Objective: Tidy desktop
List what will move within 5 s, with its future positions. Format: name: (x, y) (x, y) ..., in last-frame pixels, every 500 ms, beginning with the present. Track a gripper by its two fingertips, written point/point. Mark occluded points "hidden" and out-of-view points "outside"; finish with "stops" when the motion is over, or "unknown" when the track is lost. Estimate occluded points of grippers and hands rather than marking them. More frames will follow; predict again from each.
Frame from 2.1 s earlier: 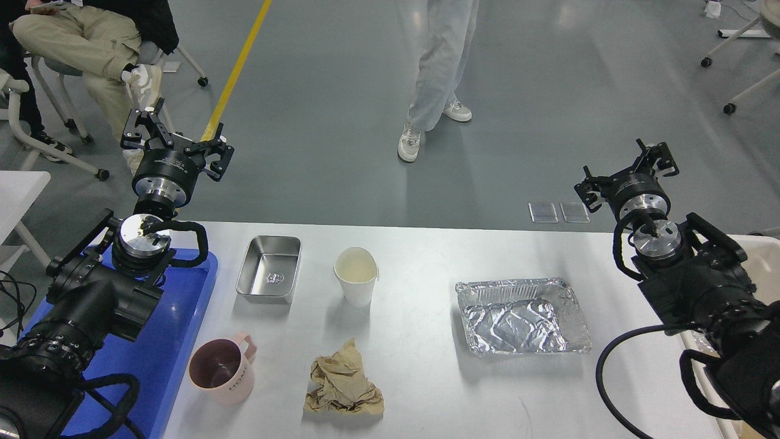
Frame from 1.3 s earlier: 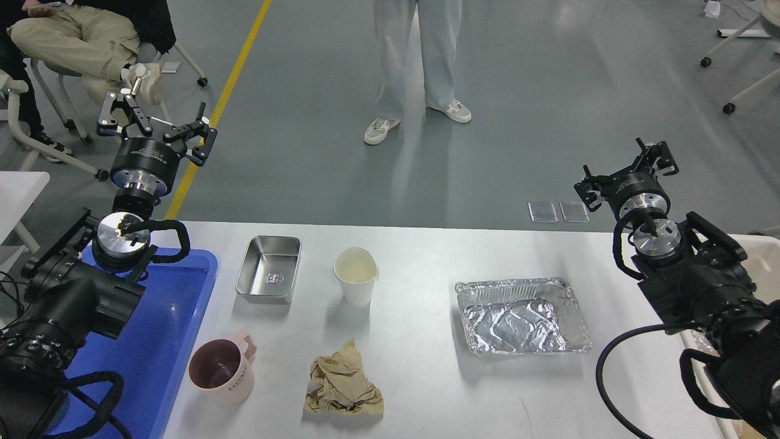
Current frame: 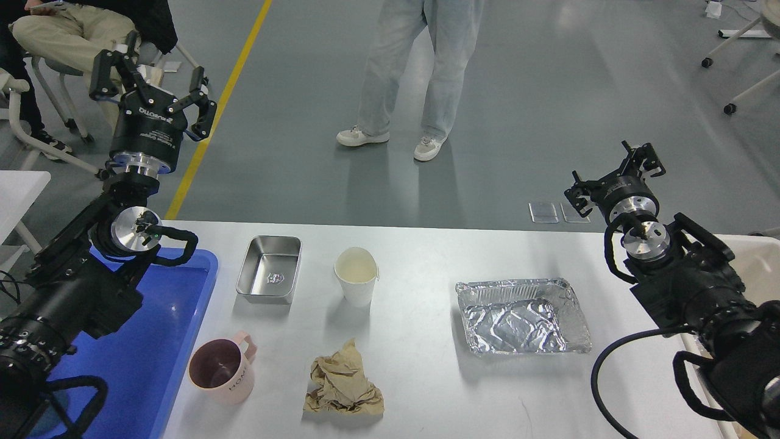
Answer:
robot's left gripper: (136, 33)/(195, 66) (258, 135)/(260, 179) (203, 221)/(180, 246) (141, 284)/(106, 307) (88, 264)/(45, 288) (91, 257)/(48, 280) (98, 281)/(48, 295) (147, 303)/(98, 310) (186, 345)/(142, 343) (217, 349)/(176, 343) (236, 353)/(200, 346)
robot's right gripper: (622, 142)/(577, 169) (622, 146)/(578, 173) (618, 149)/(574, 176) (607, 158)/(564, 185) (591, 164)/(549, 190) (587, 165)/(545, 191) (585, 166)/(543, 192) stops

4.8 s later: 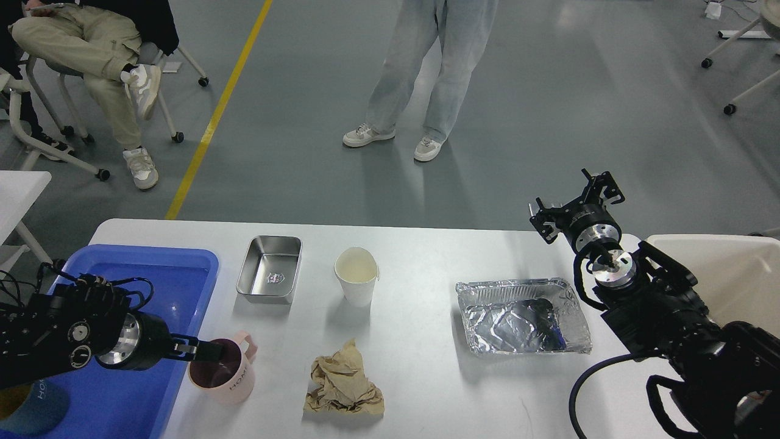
pink mug: (223, 370) (228, 373) (228, 385) (214, 379) (152, 353) (85, 360) (94, 387) (98, 405) (101, 407) stops
robot's left gripper: (221, 347)/(184, 341) (230, 361)/(216, 358) (207, 378)/(207, 378) (205, 377)/(205, 377) (147, 339)/(147, 339) (43, 354)/(43, 354) (64, 380)/(64, 380) (68, 403)/(68, 403) (74, 405)/(69, 406) (91, 385)/(57, 389) (97, 382)/(52, 386)

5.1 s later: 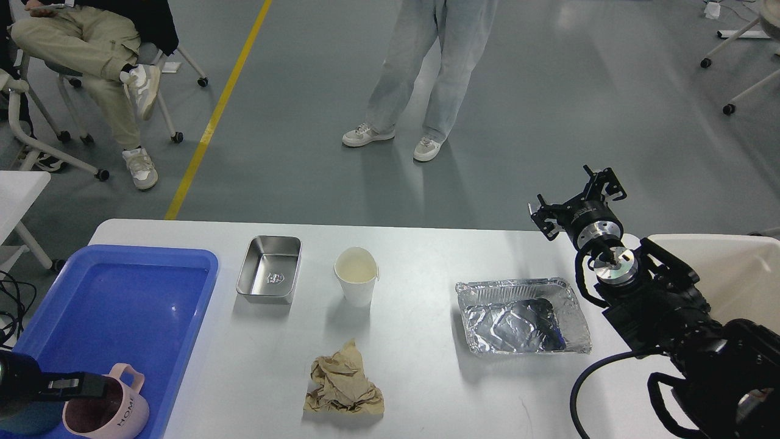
robot's left gripper: (103, 385)/(58, 389) (124, 321)/(78, 326) (82, 211)/(32, 220) (54, 167)/(6, 183) (171, 183)/(131, 195) (215, 231)/(178, 242) (245, 243)/(209, 254) (243, 255)/(208, 266) (262, 266)/(228, 278) (257, 272)/(230, 280) (250, 288)/(243, 290)

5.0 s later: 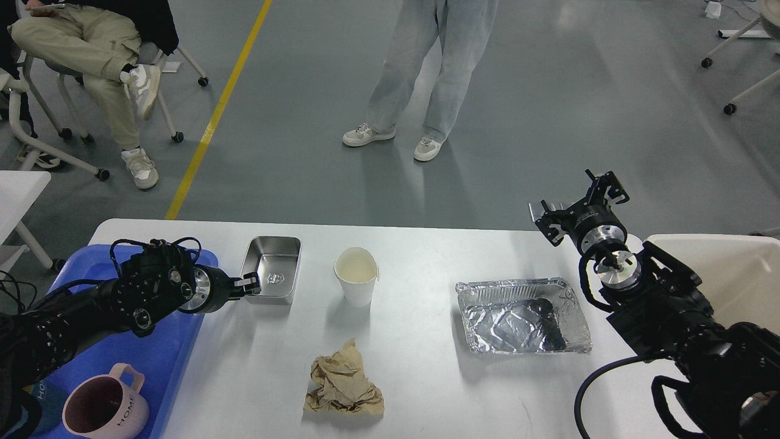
small stainless steel tray: (271, 270) (276, 276) (255, 278) (204, 229) (126, 221) (67, 211) (58, 225) (137, 276) (143, 290) (152, 296) (152, 296)
robot's left gripper: (249, 287)/(242, 289) (247, 293)/(247, 293) (223, 292)/(223, 292) (168, 238)/(168, 238) (83, 235)/(83, 235) (25, 234)/(25, 234) (32, 258)/(32, 258) (112, 301)/(111, 302) (120, 308)/(104, 320) (117, 277)/(84, 304) (110, 133)/(84, 167)

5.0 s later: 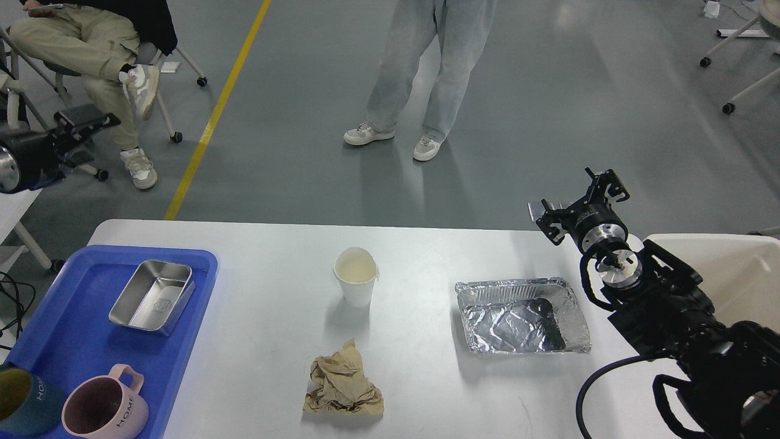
robot's left gripper: (110, 129)/(85, 163) (130, 10)/(140, 63) (115, 52)/(156, 98) (109, 105)/(163, 134) (99, 144)/(155, 167) (106, 149)/(163, 169) (103, 152)/(160, 171) (101, 158)/(158, 178) (83, 162)/(141, 182) (39, 152)/(102, 174) (35, 153)/(99, 175)
robot's right gripper: (585, 168)/(545, 197) (595, 162)/(554, 191) (616, 141)/(573, 171) (638, 121)/(600, 159) (608, 130)/(614, 173) (727, 193)/(755, 226) outside (716, 261)/(758, 279) (605, 316)/(645, 321) (550, 316)/(587, 309) (549, 322)/(579, 312)

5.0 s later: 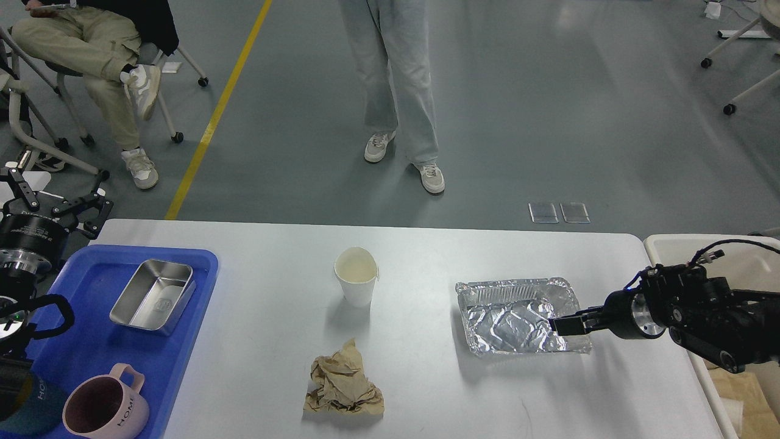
aluminium foil tray: (522, 317) (522, 317) (517, 323) (529, 292) (559, 252) (571, 230) (576, 232) (573, 236) (567, 238) (561, 242) (561, 242)
robot's left gripper: (35, 153)/(99, 175) (34, 152)/(97, 174) (33, 152)/(97, 174) (37, 155)/(99, 178) (22, 151)/(86, 175) (2, 146)/(68, 174) (1, 144)/(54, 179) (164, 216)/(160, 253) (144, 229)/(120, 261) (53, 214)/(12, 240) (81, 224)/(41, 246)
robot's right gripper: (548, 321)/(580, 312) (559, 324)/(571, 319) (559, 323)/(559, 323) (573, 301)/(573, 301) (602, 269)/(602, 269) (610, 252)/(610, 252) (615, 257)/(615, 257) (612, 261)/(612, 261) (608, 263)/(608, 263) (599, 266)/(599, 266) (599, 266)/(599, 266)

